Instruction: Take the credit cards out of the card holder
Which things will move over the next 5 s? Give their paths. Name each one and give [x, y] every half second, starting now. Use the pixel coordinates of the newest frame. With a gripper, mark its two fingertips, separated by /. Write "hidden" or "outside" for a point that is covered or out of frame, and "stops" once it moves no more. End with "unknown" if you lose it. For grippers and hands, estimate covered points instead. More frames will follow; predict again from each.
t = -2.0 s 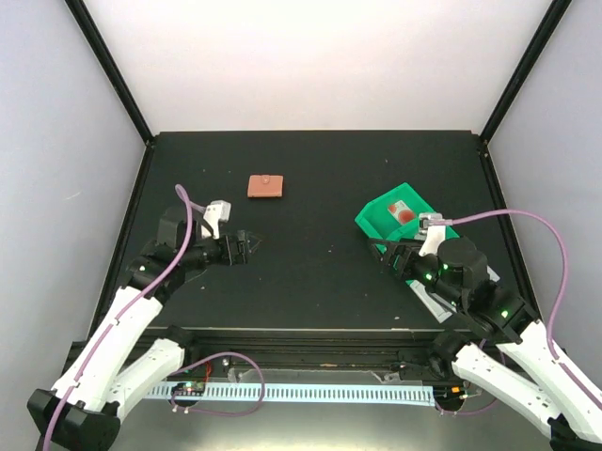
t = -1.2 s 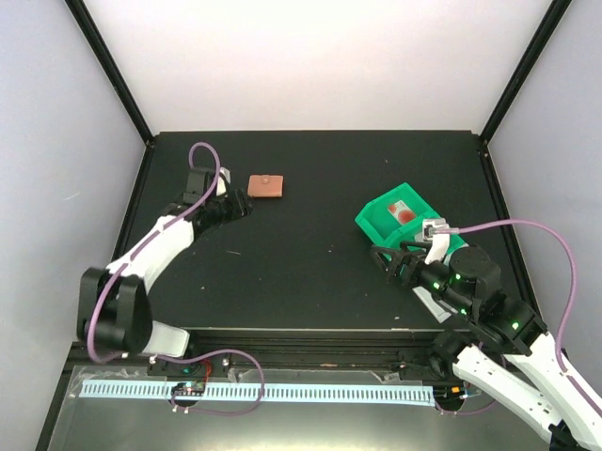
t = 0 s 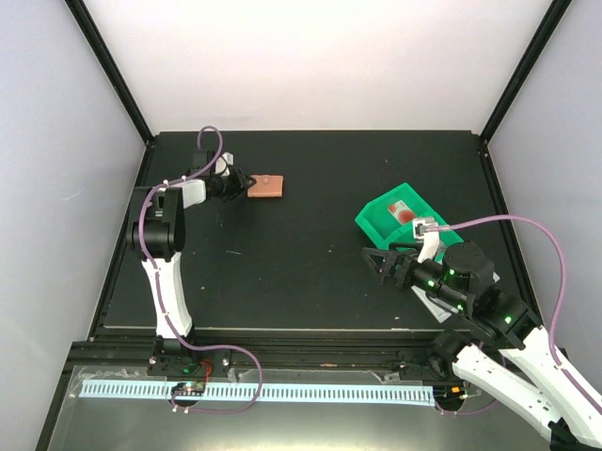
pink leather card holder: [265, 186] [267, 186] [268, 195] [283, 230] [307, 272] [306, 279] [307, 281] stops
left gripper: [257, 180]/[254, 185] [253, 184]/[252, 187] [253, 193]/[252, 195] [268, 223]/[267, 226] [293, 259]/[291, 263] [289, 262]/[286, 267] [279, 272]/[276, 277] [273, 282]/[271, 286] stops
right gripper: [362, 249]/[368, 264] [362, 249]/[369, 265] [368, 251]/[373, 267] [366, 255]/[372, 269] [348, 266]/[350, 274] [327, 272]/[329, 279] [306, 271]/[311, 280] [301, 269]/[308, 280] [300, 269]/[308, 281] [300, 269]/[309, 283] [306, 270]/[313, 284]

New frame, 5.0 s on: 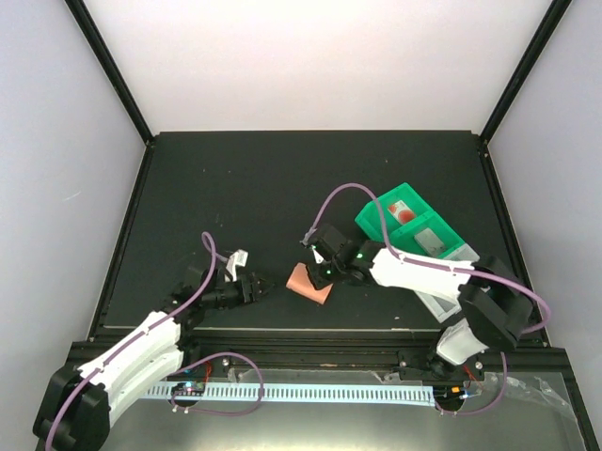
pink leather card holder: [309, 284] [295, 278] [295, 285] [298, 294] [301, 296] [304, 294] [298, 294] [304, 296] stops
left gripper: [276, 283]/[274, 287] [279, 273]/[278, 277] [279, 276]/[279, 281] [281, 280]/[280, 284] [285, 273]/[283, 278] [283, 274]/[281, 278] [280, 285]/[279, 290] [280, 287]/[279, 290] [288, 280]/[287, 284] [300, 281]/[299, 285] [312, 282]/[312, 286]
right gripper: [307, 270]/[313, 284] [297, 265]/[299, 271] [300, 269]/[302, 274] [308, 276]/[310, 281] [318, 283]/[319, 288] [320, 282]/[320, 287] [329, 283]/[329, 287] [344, 295]/[344, 301] [336, 285]/[338, 291] [331, 280]/[332, 286] [339, 280]/[340, 288]

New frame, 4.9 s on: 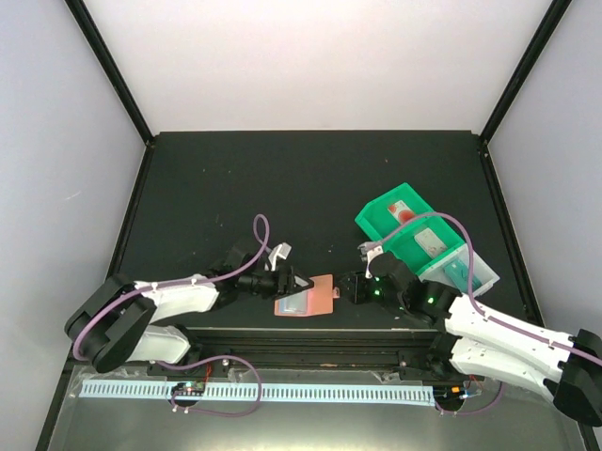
left gripper: [313, 282]/[313, 286] [306, 281]/[305, 285] [308, 280]/[308, 283] [320, 280]/[319, 283] [331, 281]/[330, 285] [336, 283]/[334, 289] [335, 280]/[333, 285] [309, 275]/[307, 280] [282, 284]/[281, 288] [280, 292]/[279, 296] [280, 293]/[279, 298]
right gripper: [339, 280]/[340, 288] [342, 283]/[343, 291] [342, 284]/[343, 291] [341, 285]/[342, 292] [339, 287]/[340, 293] [338, 288]/[339, 294] [334, 288]/[336, 294] [315, 287]/[316, 292] [294, 287]/[295, 292] [303, 290]/[304, 296] [298, 289]/[299, 295]

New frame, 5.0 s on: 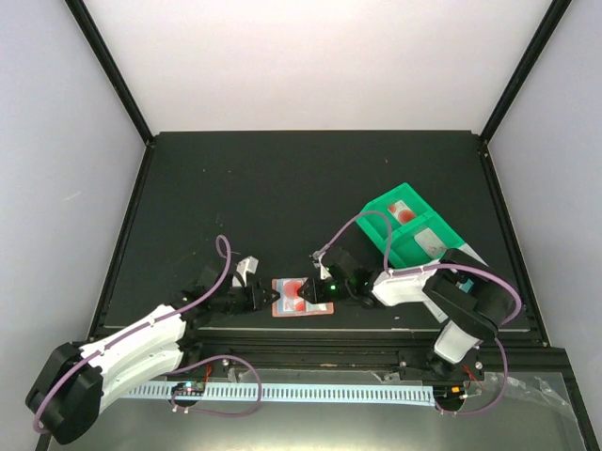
white card with red circles: [293, 296] [291, 296] [291, 296] [291, 296] [291, 296] [292, 295] [294, 294] [300, 294] [306, 290] [305, 285] [298, 276]
left gripper: [280, 293]/[279, 298] [277, 298]/[276, 302] [274, 300]/[273, 304] [274, 298]/[273, 303] [279, 295]/[278, 300] [281, 296]/[280, 300] [281, 296]/[280, 301] [281, 296]/[280, 301] [283, 292]/[282, 296] [286, 284]/[285, 288] [285, 278]/[284, 282]
right gripper: [297, 289]/[298, 295] [294, 289]/[295, 294] [297, 289]/[298, 294] [298, 289]/[299, 295] [295, 290]/[296, 295] [296, 288]/[297, 294] [300, 287]/[301, 292] [307, 286]/[308, 292] [312, 284]/[313, 289] [310, 280]/[311, 284] [306, 272]/[307, 275]

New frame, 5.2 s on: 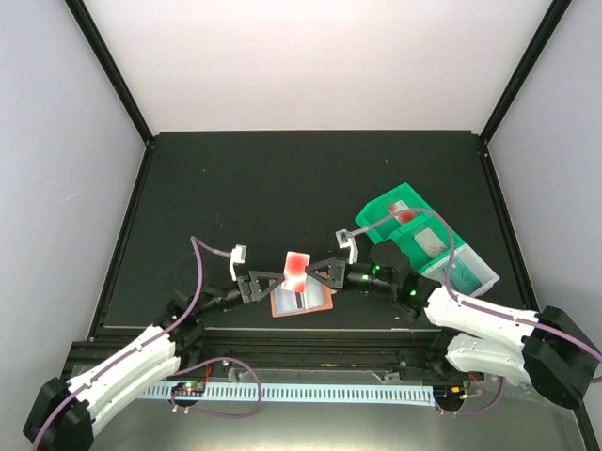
white card with red circles: [295, 272] [295, 274] [295, 276] [300, 290] [302, 297] [303, 298] [308, 283] [342, 240] [378, 220] [400, 212] [400, 213]
left gripper: [285, 275]/[284, 279] [285, 278]/[284, 282] [284, 281]/[284, 285] [287, 292]/[287, 296] [288, 298]/[288, 301] [289, 299]/[289, 303] [283, 287]/[289, 296] [278, 275]/[277, 284] [273, 271]/[269, 282] [269, 272]/[264, 283] [266, 274]/[261, 283]
right gripper: [305, 268]/[306, 272] [307, 263]/[308, 266] [309, 257]/[310, 261] [311, 274]/[313, 278] [307, 280]/[309, 284] [307, 280]/[309, 284] [314, 268]/[315, 272] [349, 232]/[350, 237] [380, 216]/[382, 220] [397, 210]/[399, 215] [394, 207]/[398, 213]

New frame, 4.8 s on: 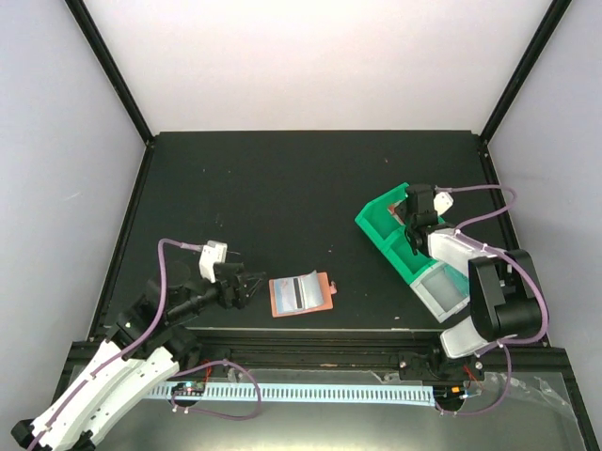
left gripper: [266, 273]/[262, 283] [264, 274]/[261, 283] [264, 274]/[261, 282] [263, 275]/[261, 283] [267, 278]/[264, 285] [271, 281]/[268, 287] [274, 283]/[272, 287] [276, 282]/[274, 286] [274, 281]/[272, 286] [275, 282]/[274, 287] [277, 283]/[277, 288]
right gripper: [394, 209]/[397, 213] [395, 205]/[399, 211] [399, 199]/[403, 208] [400, 193]/[407, 205] [399, 194]/[404, 203] [385, 207]/[388, 216] [353, 246]/[356, 252] [314, 277]/[316, 282] [301, 290]/[303, 294] stops

